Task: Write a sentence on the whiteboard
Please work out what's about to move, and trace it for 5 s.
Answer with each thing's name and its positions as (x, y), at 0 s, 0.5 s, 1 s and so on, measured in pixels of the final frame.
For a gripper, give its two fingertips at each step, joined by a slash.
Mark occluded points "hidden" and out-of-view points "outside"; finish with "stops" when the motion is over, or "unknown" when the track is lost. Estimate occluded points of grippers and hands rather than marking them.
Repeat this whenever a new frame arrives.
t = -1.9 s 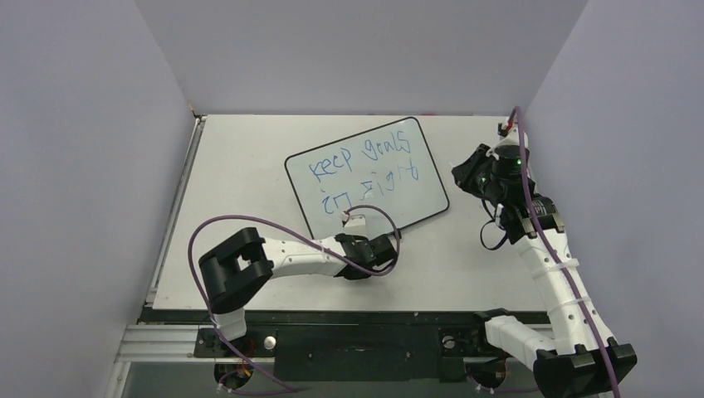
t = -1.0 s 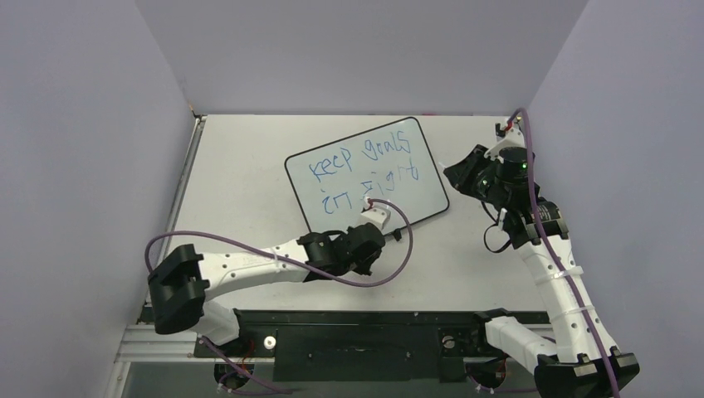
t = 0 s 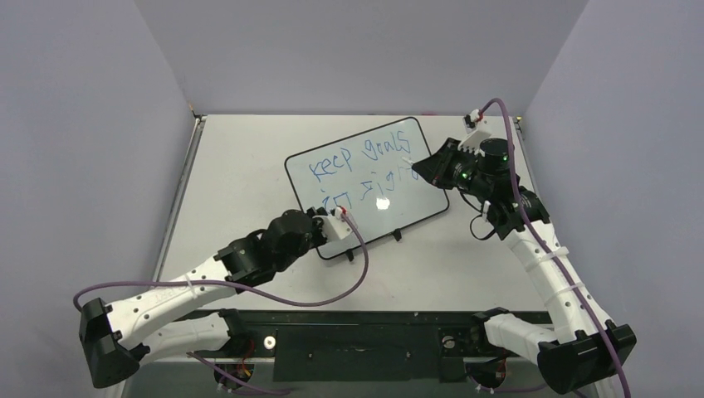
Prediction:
white marker pen: (415, 167) (403, 176) (392, 185) (381, 200) (371, 220) (364, 235) (361, 242) (358, 246) stops
blue marker cap: hidden hidden (334, 221) (338, 228) (338, 240) (337, 248) stops
robot's left gripper: (317, 215)/(320, 219) (329, 218)/(330, 223) (331, 221)/(332, 225) (339, 219)/(339, 223) (338, 245)/(338, 249) (335, 247)/(336, 252) stops
robot's right gripper: (414, 166)/(417, 166) (406, 169)/(409, 169) (391, 184)/(394, 183) (382, 200)/(384, 199) (373, 219)/(374, 217) (366, 237)/(367, 235) (363, 244)/(364, 243) stops

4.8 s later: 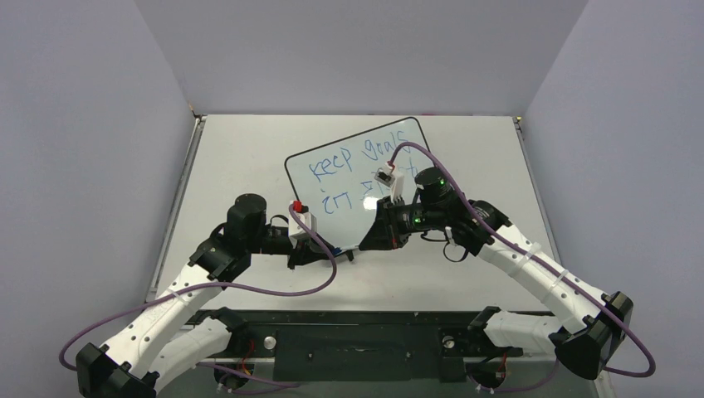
blue marker cap: (337, 251) (337, 252) (336, 254) (336, 256) (335, 258) (334, 259) (333, 261) (343, 256) (356, 250) hidden hidden
robot's left gripper: (334, 249)/(334, 254) (334, 249)/(334, 254) (335, 252)/(335, 256) (335, 254)/(335, 258) (335, 256)/(335, 261) (335, 261)/(335, 265) (334, 264)/(334, 268) (335, 252)/(337, 262) (330, 228)/(335, 243) (306, 203)/(319, 213) (289, 196)/(307, 203)
robot's right gripper: (360, 246)/(362, 244) (361, 246)/(363, 244) (356, 250)/(358, 248) (350, 253)/(352, 252) (348, 255)/(350, 253) (344, 257)/(346, 256) (340, 258)/(342, 256) (349, 251)/(351, 250) (385, 230)/(388, 229) (458, 215)/(463, 216) (479, 229)/(482, 231)

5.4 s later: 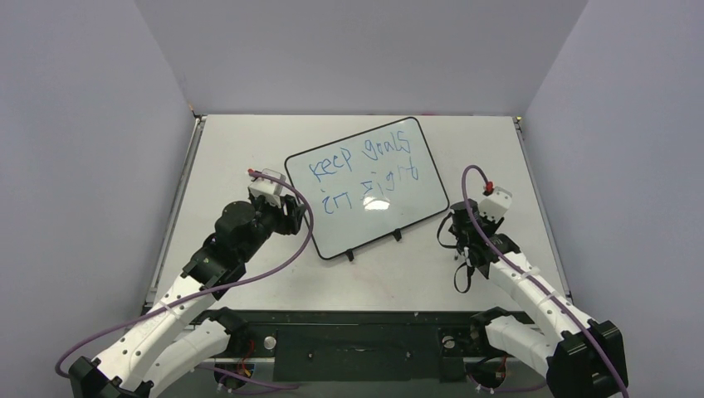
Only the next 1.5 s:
robot's left gripper: (287, 197)/(305, 204) (285, 197)/(304, 204) (271, 190)/(303, 201) (253, 187)/(289, 197)
robot's right gripper: (464, 223)/(477, 231) (446, 218)/(472, 230) (429, 186)/(454, 191) (440, 181)/(464, 184)

